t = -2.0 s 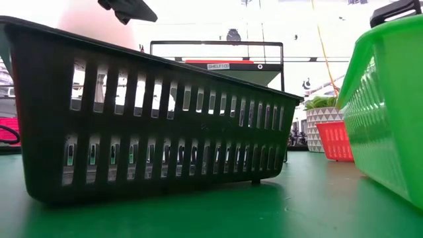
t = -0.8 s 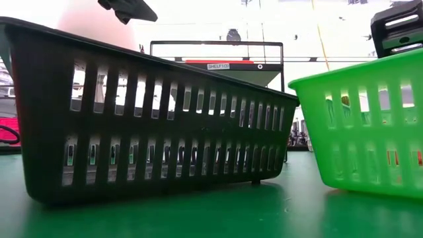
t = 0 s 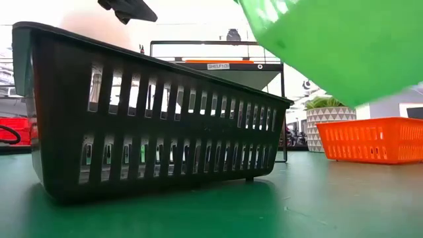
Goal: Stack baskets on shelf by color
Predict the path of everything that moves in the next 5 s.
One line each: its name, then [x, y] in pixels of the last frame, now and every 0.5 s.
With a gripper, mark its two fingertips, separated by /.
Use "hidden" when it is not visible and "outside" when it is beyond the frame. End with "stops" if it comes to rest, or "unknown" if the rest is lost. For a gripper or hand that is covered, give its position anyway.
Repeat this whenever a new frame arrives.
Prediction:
green plastic basket: [344, 30] [307, 0] hidden [221, 1] [213, 17] [218, 29] [222, 41] [222, 43] [220, 48] stops
robot's left gripper: [158, 23]/[158, 22] [156, 24]/[155, 22] [142, 28]/[142, 27] [142, 29]/[142, 28] [142, 29]/[142, 28] [142, 29]/[142, 28] [143, 28]/[142, 27] [143, 29]/[142, 27] [143, 29]/[142, 27] [143, 28]/[142, 27] [151, 30]/[151, 29]
robot's right gripper: outside outside outside outside outside [232, 13]/[232, 14] [234, 30]/[234, 30] [234, 34]/[234, 35] [228, 30]/[228, 31] [233, 3]/[234, 6] [255, 40]/[256, 39]

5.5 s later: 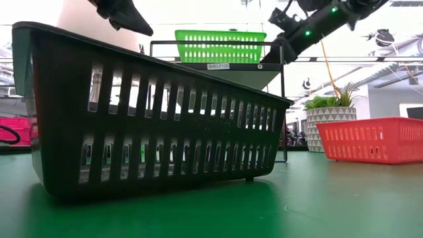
robot's left gripper: [155, 38]/[155, 37] [156, 36]/[156, 35] [157, 35]/[156, 34] [149, 44]/[149, 43] [124, 72]/[124, 71] [101, 106]/[99, 106] [77, 128]/[71, 131] [75, 133]/[68, 137] [74, 141]/[67, 147] [70, 144]/[70, 144] [89, 81]/[88, 80]
robot's right gripper: [256, 67]/[256, 67] [251, 70]/[251, 70] [247, 70]/[247, 70] [257, 63]/[257, 63] [277, 39]/[277, 39] [279, 34]/[279, 34] stops

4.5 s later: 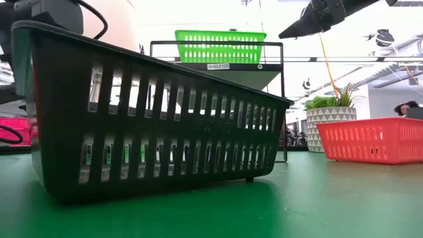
small black plastic basket: hidden [107, 91] [157, 15] [182, 31] [208, 48] [212, 55] [212, 58] [211, 62] [211, 63] hidden hidden
robot's left gripper: [70, 144]/[70, 144] [89, 81]/[88, 80] [144, 15]/[144, 15] [176, 22]/[176, 22] [204, 49]/[204, 49] [207, 61]/[207, 61] [202, 66]/[202, 66] [201, 71]/[201, 72] [201, 73]/[201, 73] [204, 70]/[205, 71] [198, 43]/[200, 42]

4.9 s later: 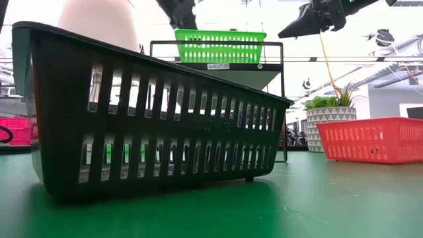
red plastic basket: [377, 140] [377, 140] [377, 140] [377, 140] [377, 140] [377, 138] [367, 112] [323, 39] [284, 17] [250, 29] [215, 41]
robot's left gripper: [201, 47]/[203, 46] [187, 47]/[187, 46] [162, 34]/[162, 33] [157, 32]/[156, 30] [154, 27]/[152, 24] [154, 27]/[152, 24] [155, 27]/[153, 24] [154, 27]/[152, 24] [154, 27]/[152, 24] [154, 27]/[152, 24] [152, 30]/[150, 28]
robot's right gripper: [279, 34]/[279, 34] [280, 35]/[279, 36] [340, 72]/[333, 78] outside/[407, 93] outside/[405, 120] outside/[409, 131] [389, 97]/[388, 97] [326, 7]/[325, 8] outside [233, 8]/[233, 8] [216, 35]/[216, 35]

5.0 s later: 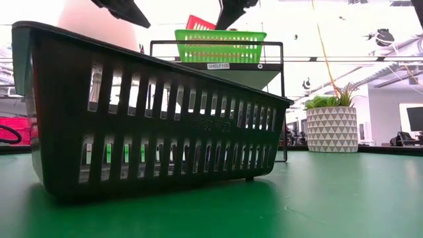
red plastic basket: [215, 41] [217, 46] [218, 52] [218, 53] [218, 59] hidden hidden hidden hidden [213, 65] [213, 65]
robot's left gripper: [152, 30]/[150, 28] [150, 33]/[148, 30] [150, 33]/[148, 30] [150, 33]/[148, 30] [150, 33]/[148, 30] [148, 36]/[145, 33] [147, 37]/[144, 35] [149, 34]/[147, 32] [150, 33]/[147, 31] [167, 60]/[168, 61] [173, 85]/[174, 85]
robot's right gripper: [216, 35]/[216, 35] [218, 40]/[218, 40] [221, 49]/[221, 49] [220, 48]/[220, 48] [220, 48]/[220, 48] [222, 35]/[222, 35] [251, 49]/[250, 49] [255, 69]/[255, 69] [246, 66]/[246, 66] stops

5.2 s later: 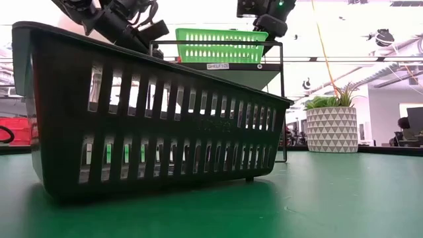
robot's left gripper: [177, 80]/[177, 80] [180, 76]/[180, 76] [180, 78]/[180, 78] [167, 59]/[167, 59] [167, 48]/[167, 48] [164, 52]/[164, 52] [151, 71]/[151, 71] [125, 92]/[126, 93] [128, 114]/[131, 120] [127, 131]/[129, 134] [127, 139]/[127, 139]
robot's right gripper: [250, 65]/[250, 65] [253, 66]/[253, 66] [262, 45]/[262, 45] [283, 44]/[283, 44] [276, 57]/[276, 57] [267, 46]/[267, 47] [269, 38]/[269, 38] [300, 33]/[300, 33] [306, 33]/[306, 33] stops

